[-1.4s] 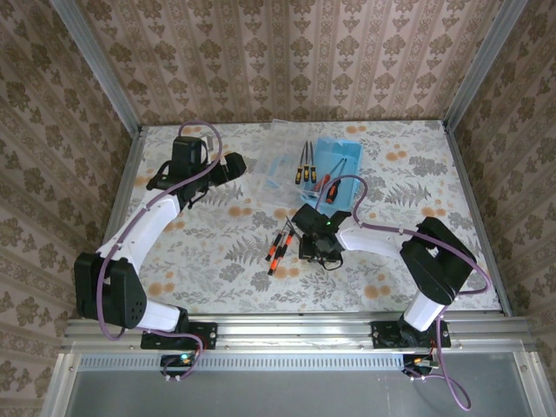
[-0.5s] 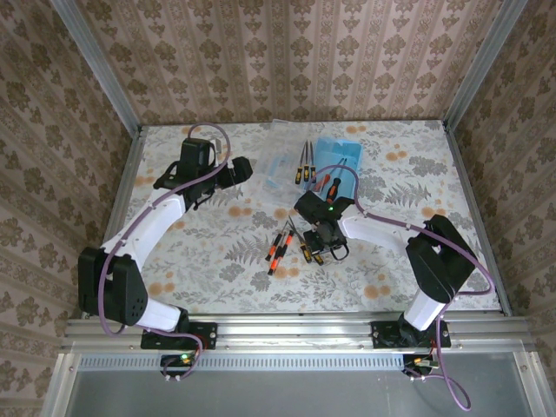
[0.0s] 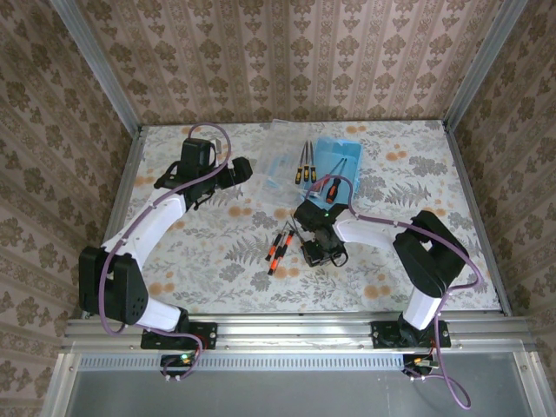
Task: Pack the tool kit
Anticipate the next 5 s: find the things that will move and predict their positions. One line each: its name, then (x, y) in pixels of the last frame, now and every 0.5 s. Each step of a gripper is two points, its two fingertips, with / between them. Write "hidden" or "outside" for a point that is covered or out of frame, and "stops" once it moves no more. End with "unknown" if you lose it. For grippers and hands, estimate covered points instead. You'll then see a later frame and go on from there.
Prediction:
file with yellow and black handle: (305, 241) (310, 238) (316, 235) (321, 232) (320, 207) (319, 183) (318, 158) (318, 162) stops
robot's left gripper: (221, 179)/(247, 170) (220, 179)/(247, 170) (220, 179)/(247, 170) (221, 180)/(247, 171) (219, 179)/(246, 170) (220, 164)/(241, 153) (258, 166)/(271, 158) (257, 167)/(271, 159) (256, 166)/(270, 158) (215, 165)/(238, 153) (196, 167)/(219, 152)
robot's right gripper: (314, 261)/(325, 257) (318, 259)/(324, 257) (325, 253)/(331, 251) (325, 243)/(331, 242) (323, 216)/(329, 214) (322, 170)/(328, 169) (317, 167)/(323, 167) (317, 171)/(324, 171) (314, 174)/(324, 174) (308, 207)/(320, 205) (299, 253)/(312, 250)

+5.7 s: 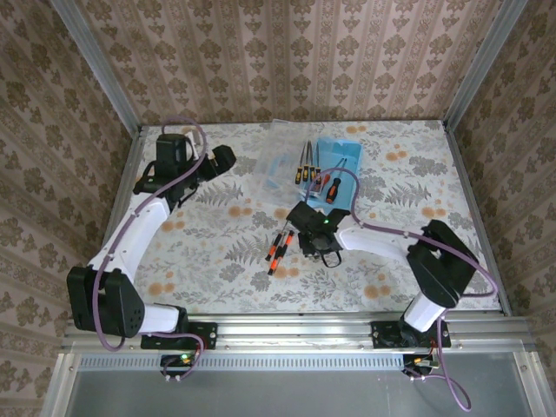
blue toolbox with clear lid: (311, 169) (311, 169) (311, 169) (311, 169) (311, 169) (311, 169) (315, 170) (323, 171) (330, 172) stops
file with yellow and black handle: (318, 165) (318, 165) (318, 165) (318, 165) (318, 165) (318, 165) (322, 165) (329, 165) (336, 164) stops
file with yellow and black handle: (307, 236) (328, 210) (317, 171) (305, 162) (299, 163) (297, 163) (301, 164) (308, 165) (315, 166) stops
robot's left gripper: (207, 170)/(231, 157) (210, 170)/(235, 158) (209, 171)/(234, 160) (208, 172)/(234, 161) (208, 173)/(234, 161) (226, 178)/(250, 168) (249, 159)/(271, 150) (273, 171)/(296, 163) (262, 167)/(286, 160) (171, 159)/(195, 142) (176, 178)/(192, 155)
robot's right gripper: (311, 246)/(317, 245) (328, 222)/(334, 222) (314, 171)/(319, 173) (303, 168)/(307, 170) (301, 164)/(309, 169) (331, 175)/(346, 180) (357, 212)/(376, 218) (361, 217)/(381, 223) (361, 218)/(380, 224) (323, 228)/(342, 234) (296, 237)/(303, 237)

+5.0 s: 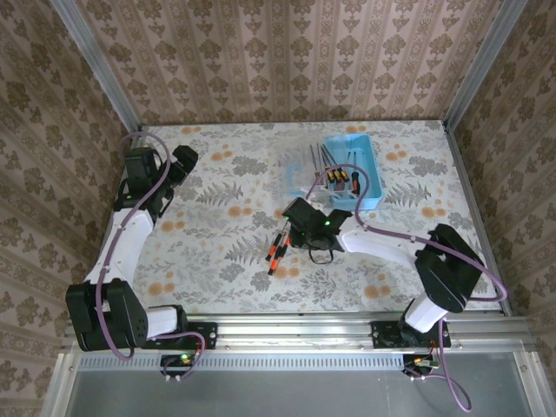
small orange and black screwdriver: (284, 247) (284, 247) (284, 247) (299, 256) (306, 257) (310, 204) (316, 164) (310, 156) stops
robot's left gripper: (176, 178)/(192, 155) (182, 177)/(196, 154) (183, 177)/(197, 154) (183, 177)/(197, 154) (183, 178)/(197, 154) (187, 177)/(201, 155) (242, 187)/(263, 173) (250, 189)/(272, 179) (240, 185)/(263, 176) (189, 175)/(211, 158) (196, 177)/(217, 160)
robot's right gripper: (296, 236)/(303, 237) (283, 240)/(292, 241) (286, 243)/(294, 244) (301, 246)/(307, 246) (304, 247)/(307, 247) (302, 211)/(306, 211) (319, 135)/(324, 136) (305, 148)/(311, 148) (303, 145)/(313, 145) (274, 241)/(292, 238) (265, 261)/(286, 258)

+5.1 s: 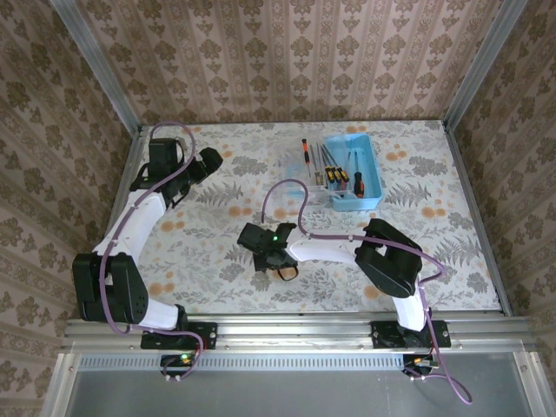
small orange and black screwdriver: (275, 255) (275, 255) (281, 256) (290, 258) (302, 256) (314, 251) (324, 199) (318, 159) (304, 154) (296, 158) (289, 161)
robot's left gripper: (196, 177)/(218, 160) (196, 177)/(218, 160) (197, 177)/(218, 160) (198, 177)/(219, 160) (200, 177)/(221, 160) (205, 177)/(226, 161) (216, 179)/(239, 164) (226, 182)/(249, 170) stops
robot's right gripper: (264, 261)/(285, 258) (265, 256)/(286, 253) (270, 263)/(291, 259) (288, 265)/(305, 262) (302, 252)/(308, 252) (314, 247)/(317, 247) (325, 186)/(329, 186) (315, 150)/(318, 150) (304, 147)/(307, 147) (295, 154)/(299, 154) (290, 155)/(297, 155)

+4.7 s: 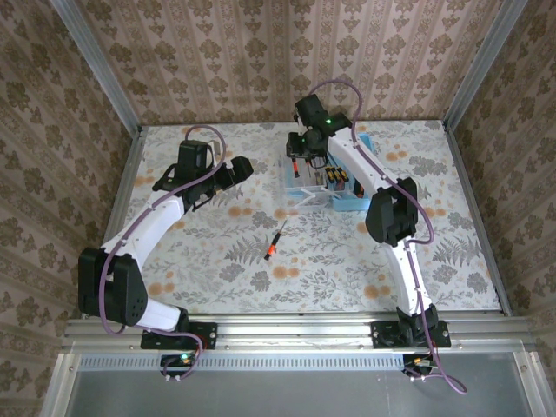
small orange and black screwdriver: (275, 242) (275, 242) (275, 242) (275, 242) (280, 244) (285, 249) (286, 227) (292, 169) (295, 158) (295, 162) (295, 163)
robot's left gripper: (226, 182)/(249, 169) (224, 182)/(248, 170) (195, 177)/(218, 161) (194, 177)/(217, 161) (196, 177)/(219, 161) (200, 178)/(223, 162) (222, 182)/(246, 170) (230, 186)/(255, 176) stops
robot's right gripper: (291, 153)/(297, 153) (289, 159)/(301, 159) (278, 238)/(298, 238) (267, 245)/(283, 246) (275, 244)/(278, 244) (280, 255)/(282, 254) (289, 239)/(292, 239) (292, 163)/(296, 163) (296, 161)/(299, 161) (291, 163)/(298, 162) (304, 150)/(315, 150)

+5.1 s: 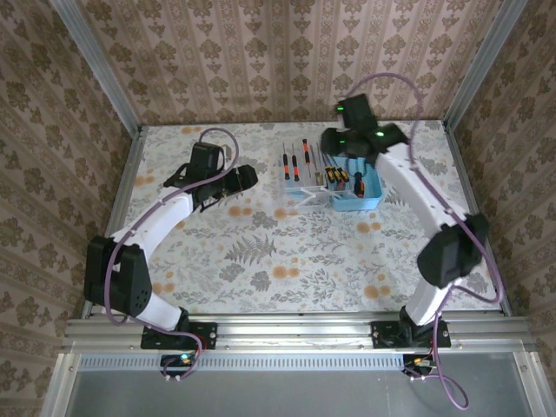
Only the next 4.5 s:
blue toolbox with clear lid: (330, 172) (330, 172) (326, 172) (321, 171) (317, 171) (317, 171) (317, 170) (312, 172) (308, 175) (306, 179)
file with yellow and black handle: (336, 164) (336, 164) (333, 165) (329, 165) (326, 166) (326, 166) (325, 166) (320, 167) (317, 169) (317, 173)
file with yellow and black handle: (315, 166) (315, 166) (312, 165) (308, 164) (305, 163) (305, 163) (305, 163) (300, 164) (297, 166) (296, 170)
small orange and black screwdriver: (307, 156) (307, 156) (304, 155) (301, 153) (299, 151) (299, 151) (299, 150) (294, 151) (292, 154) (294, 157)
small orange and black screwdriver: (286, 162) (286, 162) (282, 158) (279, 154) (275, 150) (275, 150) (275, 150) (271, 152) (268, 155) (271, 158)
small orange and black screwdriver: (295, 163) (295, 163) (290, 160) (285, 156) (280, 153) (280, 153) (280, 152) (275, 154) (273, 157) (275, 160)
robot's left gripper: (234, 186)/(254, 178) (247, 192)/(262, 187) (252, 191)/(268, 185) (249, 193)/(260, 189) (251, 184)/(259, 181) (258, 186)/(262, 185) (259, 184)/(260, 183) (253, 184)/(253, 184) (249, 185)/(249, 185) (245, 186)/(246, 186)
robot's right gripper: (325, 143)/(337, 144) (376, 171)/(388, 177) (360, 187)/(366, 190) (355, 194)/(361, 195) (364, 191)/(369, 193) (365, 192)/(371, 195) (366, 193)/(371, 196) (372, 188)/(378, 193) (370, 193)/(376, 197) (354, 197)/(359, 201)

